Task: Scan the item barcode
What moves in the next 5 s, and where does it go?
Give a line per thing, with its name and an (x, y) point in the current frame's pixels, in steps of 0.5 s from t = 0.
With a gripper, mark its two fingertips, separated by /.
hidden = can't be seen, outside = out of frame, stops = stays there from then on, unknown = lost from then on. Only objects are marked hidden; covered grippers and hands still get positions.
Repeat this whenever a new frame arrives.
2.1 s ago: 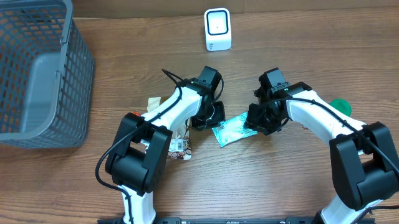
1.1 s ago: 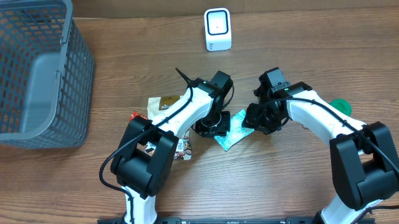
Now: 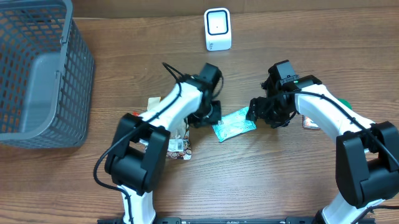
teal wipes packet: (234, 124) (233, 124) (234, 124) (235, 124) (235, 125) (235, 125) (235, 126) (233, 127) (230, 127) (228, 126) (230, 111)
robot's left gripper: (207, 124)/(214, 123) (209, 120)/(219, 119) (213, 127)/(223, 126) (216, 127)/(224, 125) (219, 127)/(224, 126) (219, 128)/(224, 126) (219, 128)/(224, 127) (218, 128)/(226, 126) (218, 128)/(226, 126) (200, 104)/(212, 101) (135, 84)/(158, 73)
robot's right gripper: (246, 120)/(264, 123) (245, 120)/(266, 123) (245, 121)/(266, 124) (244, 120)/(265, 123) (241, 123)/(260, 126) (237, 123)/(247, 126) (237, 124)/(243, 126) (236, 125)/(241, 126) (238, 126)/(239, 126) (234, 127)/(234, 127) (240, 112)/(241, 112)

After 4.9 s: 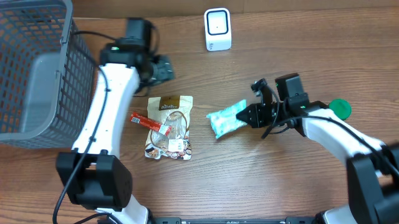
teal wipes packet: (228, 119) (236, 78) (240, 41) (227, 19) (224, 13) (224, 15) (224, 18) (222, 18) (222, 18) (222, 19) (220, 21)
robot's left gripper: (147, 83)/(170, 74) (117, 87)/(144, 72) stops
robot's right gripper: (237, 118)/(238, 118) (245, 95)/(246, 94) (259, 25)/(260, 25) (235, 16)/(235, 15) (229, 17)/(230, 16) (228, 20)/(228, 19) (225, 26)/(225, 25) (223, 19)/(224, 18) (221, 14)/(222, 14) (223, 22)/(223, 22) (221, 27)/(222, 27)

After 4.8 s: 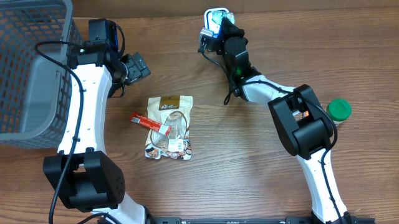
teal wipes packet: (223, 19) (218, 25) (218, 27) (224, 30) (251, 95) (265, 122) (268, 124) (272, 126) (277, 126) stops
robot's right gripper: (224, 24)/(224, 23) (215, 40)/(215, 39) (216, 41)/(216, 41) (229, 25)/(230, 25) (259, 105)/(259, 105) (261, 107)/(277, 98) (246, 107)/(264, 108) (256, 123)/(275, 121) (261, 130)/(281, 124) (277, 109)/(286, 109) (273, 115)/(283, 116)

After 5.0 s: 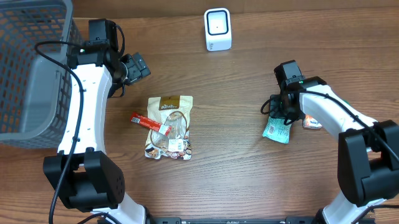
teal wipes packet: (279, 124) (279, 123) (283, 122) (289, 122) (293, 121) (294, 121) hidden (294, 121) stops
robot's right gripper: (273, 115)/(283, 116) (269, 112)/(282, 113) (254, 128)/(267, 128) (261, 125)/(275, 126) (264, 123)/(279, 124) (269, 123)/(286, 123) (270, 131)/(287, 131) (270, 132)/(288, 133) (246, 113)/(272, 115) (221, 114)/(244, 114) (194, 133)/(219, 124)

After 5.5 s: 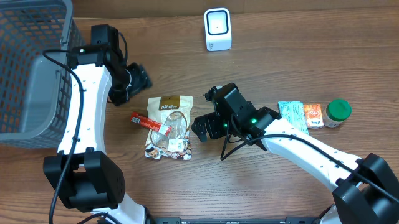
red stick sachet: (150, 124) (150, 124) (150, 124) (150, 124) (149, 125) (146, 127) (142, 119) (164, 115) (205, 123) (223, 127) (222, 128)
robot's left gripper: (133, 98)/(150, 87) (136, 126)/(155, 110) (137, 127)/(155, 111) (140, 127)/(150, 116) (143, 131)/(151, 123) (147, 127)/(147, 127) (139, 118)/(139, 118) (165, 112)/(165, 112) (210, 122)/(210, 122) (221, 123)/(221, 123) (220, 128)/(220, 128)
robot's right gripper: (194, 128)/(218, 119) (194, 127)/(218, 118) (194, 126)/(219, 117) (194, 126)/(219, 117) (194, 126)/(219, 117) (194, 126)/(219, 117) (194, 125)/(219, 116) (218, 118)/(244, 117) (245, 112)/(272, 117) stops

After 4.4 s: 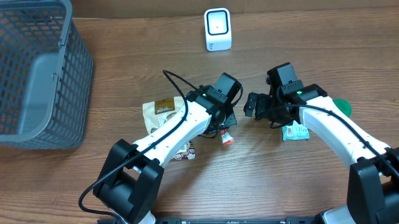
robot's left gripper: (221, 123)/(221, 123) (220, 127)/(220, 127) (213, 130)/(227, 126) (214, 129)/(226, 126) (219, 128)/(221, 127) (222, 125)/(223, 124) (221, 125)/(224, 124) (215, 113)/(218, 113) (212, 128)/(213, 128) (216, 130)/(216, 130) (214, 134)/(214, 134)

